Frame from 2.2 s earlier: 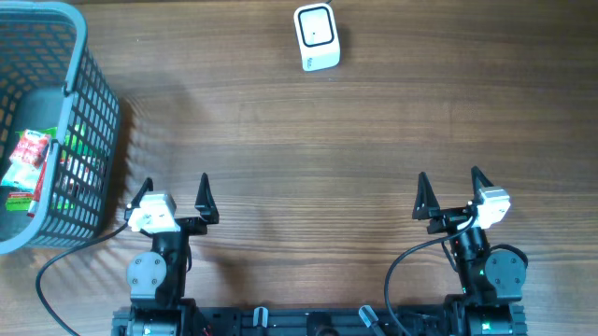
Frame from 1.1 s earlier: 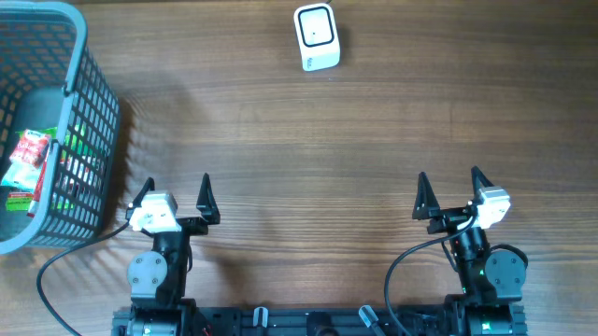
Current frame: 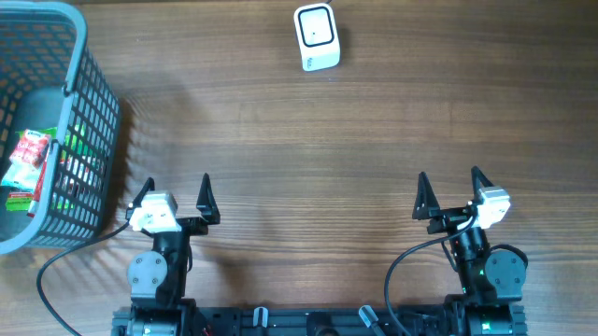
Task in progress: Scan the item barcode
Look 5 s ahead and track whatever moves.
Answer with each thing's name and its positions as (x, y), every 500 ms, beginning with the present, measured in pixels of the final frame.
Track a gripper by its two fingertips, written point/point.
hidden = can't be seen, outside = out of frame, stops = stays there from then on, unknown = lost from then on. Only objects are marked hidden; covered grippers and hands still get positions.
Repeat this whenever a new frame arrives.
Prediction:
robot's left gripper: (154, 179)/(203, 175) (154, 179)/(203, 175) (154, 179)/(203, 175) (154, 179)/(203, 175) (154, 179)/(203, 175) (154, 179)/(203, 175) (154, 179)/(203, 175) (154, 179)/(203, 175) (154, 179)/(203, 175) (154, 179)/(203, 175) (142, 174)/(194, 169)

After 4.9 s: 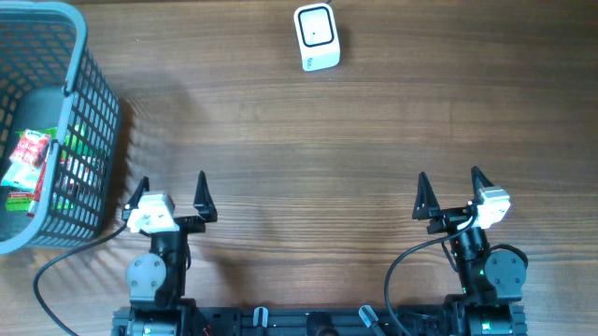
robot's left gripper: (148, 177)/(198, 173) (126, 182)/(177, 172) (91, 150)/(149, 116) (113, 68)/(161, 38) (85, 56)/(142, 39) outside outside/(23, 115) (13, 151)/(59, 124) (32, 149)/(78, 139) (60, 164)/(100, 159) (73, 169)/(102, 166)

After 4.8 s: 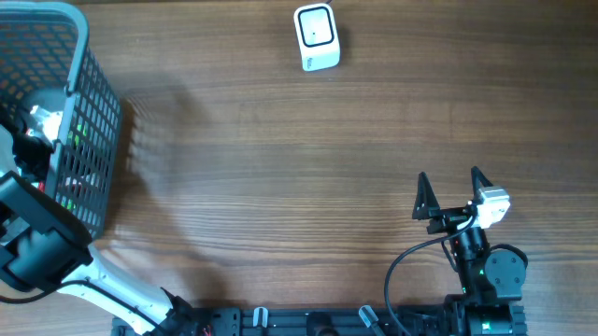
green-lidded jar: (79, 170) (74, 166) (64, 157) hidden (154, 57) (281, 128) (331, 159) stops
robot's left gripper: (68, 172)/(101, 168) (80, 173)/(106, 169) (47, 141)/(73, 138) outside (184, 54)/(215, 60) (311, 146)/(336, 146) (321, 160)/(345, 161) (310, 156)/(351, 160) (222, 36)/(275, 29) outside outside/(40, 132)

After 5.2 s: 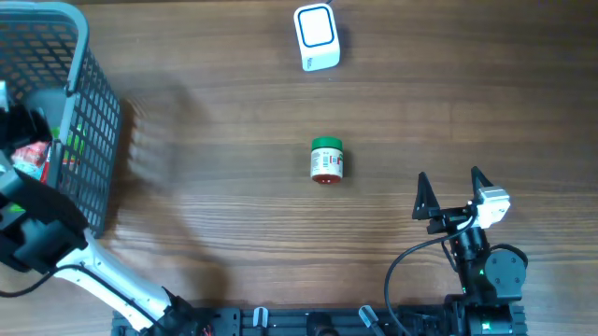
green snack bag: (46, 169) (46, 169) (48, 166) (50, 162) stops
light teal packet: (25, 172) (29, 169) (33, 163) (36, 156) (39, 149) (39, 148) (39, 148) hidden hidden hidden hidden
small red and white packet: (33, 147) (38, 147) (39, 135) (38, 120) (37, 105) hidden hidden hidden hidden (34, 159) hidden
long red stick packet: (43, 179) (55, 176) (68, 171) (81, 166) (94, 161) stops
robot's left gripper: outside/(51, 141) (4, 175)/(51, 159) (26, 166)/(48, 157) (28, 164)/(49, 155) outside/(32, 107) (36, 105)/(67, 82) (40, 107)/(54, 94) (41, 99)/(42, 99) (50, 139)/(51, 138) (48, 155)/(53, 151) (31, 168)/(71, 138)

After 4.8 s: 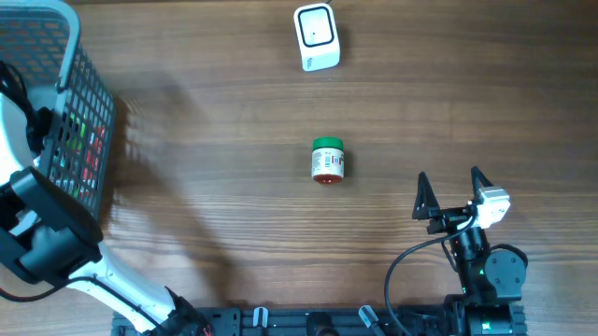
green snack bag: (50, 159) (50, 159) (50, 159) (50, 159) (49, 159) hidden (129, 82) (222, 179) (238, 178) stops
light teal packet: hidden hidden (38, 153) (41, 153) (43, 153) hidden (95, 42) (209, 170) (226, 160) stops
robot's left gripper: (33, 169)/(72, 139) (30, 168)/(69, 137) (23, 146)/(68, 126) (43, 153)/(84, 143) (59, 151)/(59, 151) outside (113, 77)/(113, 77) (213, 157)/(213, 157) (222, 166)/(260, 163) (1, 95)/(55, 54) (15, 211)/(31, 166)

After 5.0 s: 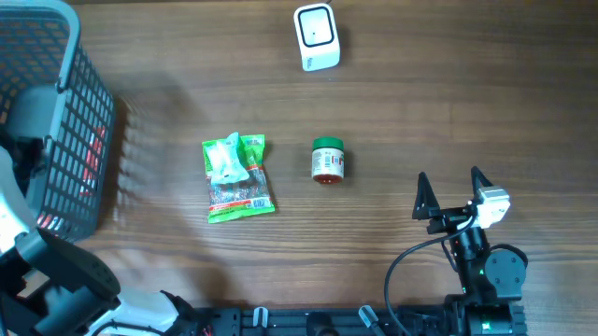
small red and white packet: (47, 224) (47, 222) hidden hidden (41, 171) (47, 173) (50, 172) (52, 169) (50, 174) stops
long red stick packet: (93, 161) (93, 161) (93, 161) (93, 161) (93, 161) (96, 164) (92, 167) (73, 151) (47, 166) (56, 187) (56, 187)
robot's left gripper: (15, 211)/(31, 166) (36, 240)/(44, 204) (44, 218)/(46, 204) (36, 177)/(56, 158) (1, 146)/(44, 123) (57, 149)/(97, 147) (78, 157)/(107, 158) (86, 148)/(86, 148) (36, 142)/(36, 142) (41, 172)/(42, 171) (34, 170)/(45, 162)

